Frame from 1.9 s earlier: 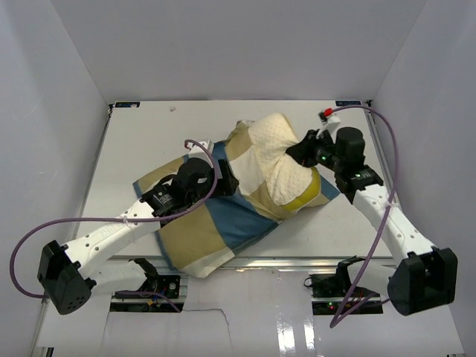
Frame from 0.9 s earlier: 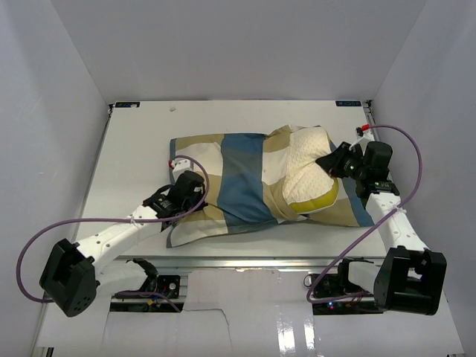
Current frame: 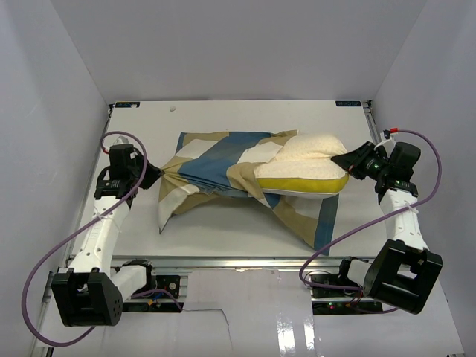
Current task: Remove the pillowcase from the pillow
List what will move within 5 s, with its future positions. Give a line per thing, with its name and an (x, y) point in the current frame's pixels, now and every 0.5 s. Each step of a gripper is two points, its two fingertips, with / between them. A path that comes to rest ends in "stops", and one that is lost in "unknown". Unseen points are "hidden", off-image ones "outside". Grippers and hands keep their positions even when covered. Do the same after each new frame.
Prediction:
cream pillow with yellow edge: (270, 165) (269, 160) (274, 160) (257, 166) (243, 182) (246, 184) (255, 179) (259, 184) (257, 183) stops
blue, tan and white checked pillowcase: (235, 176) (227, 170) (246, 168) (235, 173) (221, 188) (216, 191) (205, 187) (217, 190) (227, 189) stops
robot's left gripper: (160, 171)/(160, 171) (144, 159)/(144, 159) (110, 154)/(112, 151) (175, 153)/(190, 146) (193, 149)/(209, 147) (191, 155)/(191, 155) (168, 147)/(168, 147) (162, 157)/(179, 149) (203, 212)/(221, 208) (235, 226)/(254, 228) (234, 223)/(234, 223)
robot's right gripper: (334, 158)/(335, 159) (338, 156)/(339, 157) (360, 147)/(361, 148) (299, 156)/(299, 155) (288, 179)/(289, 179) (294, 177)/(295, 177) (316, 172)/(317, 172) stops

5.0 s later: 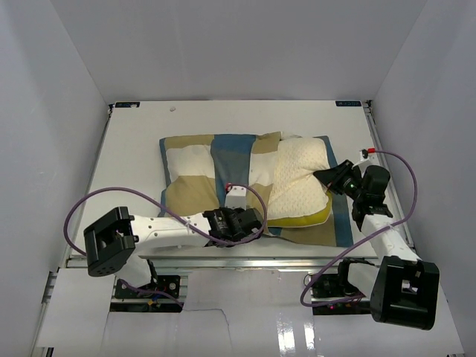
cream pillow with yellow edge: (254, 182) (260, 177) (265, 176) (247, 177) (244, 181) (245, 183) (251, 181) (255, 182) (259, 180) (261, 173) (279, 163)
blue, tan and white checked pillowcase: (230, 187) (234, 189) (231, 190) (222, 189) (215, 191) (211, 192) (200, 194) (201, 195) (215, 191) (221, 185) (241, 175)
robot's left gripper: (237, 224)/(237, 224) (218, 211)/(218, 211) (190, 205)/(194, 204) (201, 169)/(227, 168) (232, 153)/(253, 157) (252, 159)/(252, 159) (215, 146)/(215, 146) (199, 150)/(218, 148) (223, 221)/(242, 228) (212, 229)/(222, 230) (188, 209)/(188, 209)
robot's right gripper: (315, 172)/(316, 173) (322, 171)/(323, 172) (330, 165)/(330, 166) (297, 165)/(298, 165) (290, 176)/(291, 175) (292, 176)/(293, 175) (312, 175)/(314, 174) (316, 169)/(318, 169) (316, 167)/(318, 167) (316, 156)/(318, 157) (336, 143)/(337, 143)

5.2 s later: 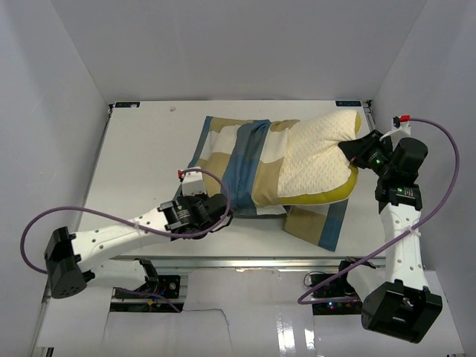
cream pillow with yellow edge: (287, 160) (285, 160) (284, 160) (281, 161) (274, 161) (274, 160) (286, 167) (300, 181) (285, 177) (278, 179) (278, 179)
blue, tan and white checked pillowcase: (249, 172) (246, 171) (246, 170) (240, 180) (231, 184) (219, 181) (203, 168) (184, 163) (171, 159) (164, 161) (165, 161)
robot's left gripper: (198, 207)/(203, 206) (227, 209)/(247, 213) (232, 200)/(232, 200) (189, 177)/(189, 177) (164, 173)/(164, 173) (156, 153)/(156, 153) (131, 138)/(131, 138) (153, 145)/(153, 145) (188, 178)/(188, 178) (191, 182)/(191, 182) (196, 185)/(196, 185)
robot's right gripper: (340, 143)/(341, 143) (337, 144)/(338, 144) (336, 144)/(337, 144) (342, 149)/(343, 149) (345, 152)/(346, 153) (349, 152)/(350, 153) (367, 152)/(368, 154) (361, 145)/(362, 146) (333, 144)/(346, 155) (338, 131)/(362, 140) (313, 195)/(332, 202)

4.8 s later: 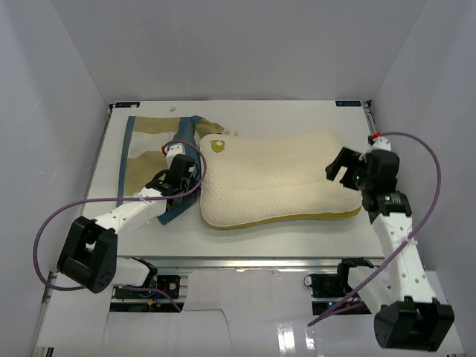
cream pillow with yellow edge: (278, 179) (278, 179) (280, 171) (282, 171) (294, 172) (316, 177) (324, 178) (323, 178) (288, 183) (293, 184) (304, 177)
blue, tan and white checked pillowcase: (164, 161) (166, 162) (167, 168) (167, 167) (173, 171) (195, 174) (187, 169) (158, 184) (165, 189) (180, 184) (180, 184)
robot's left gripper: (192, 183)/(192, 183) (200, 185)/(200, 185) (207, 188)/(207, 188) (191, 176)/(191, 176) (170, 171)/(170, 171) (166, 170)/(166, 170) (126, 120)/(126, 120) (132, 118)/(132, 118) (195, 155)/(195, 155) (215, 150)/(215, 150) (183, 171)/(196, 164)
robot's right gripper: (327, 167)/(350, 174) (312, 193)/(330, 201) (322, 158)/(343, 168) (260, 139)/(282, 136) (226, 185)/(246, 175) (277, 193)/(300, 189) (289, 171)/(315, 170) (289, 162)/(312, 161) (251, 190)/(266, 176) (273, 190)/(293, 179) (296, 184)/(318, 182)

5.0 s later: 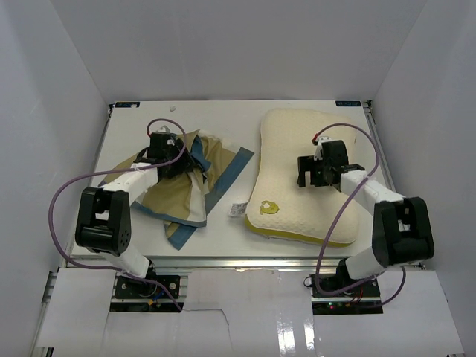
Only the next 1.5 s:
cream pillow with yellow edge: (304, 177) (309, 157) stops
robot's left gripper: (182, 170)/(195, 162) (192, 160)/(213, 155) (194, 180)/(215, 180) (198, 193)/(213, 199)
robot's right gripper: (298, 181)/(320, 179) (296, 166)/(319, 161) (288, 182)/(309, 174) (287, 204)/(304, 194)

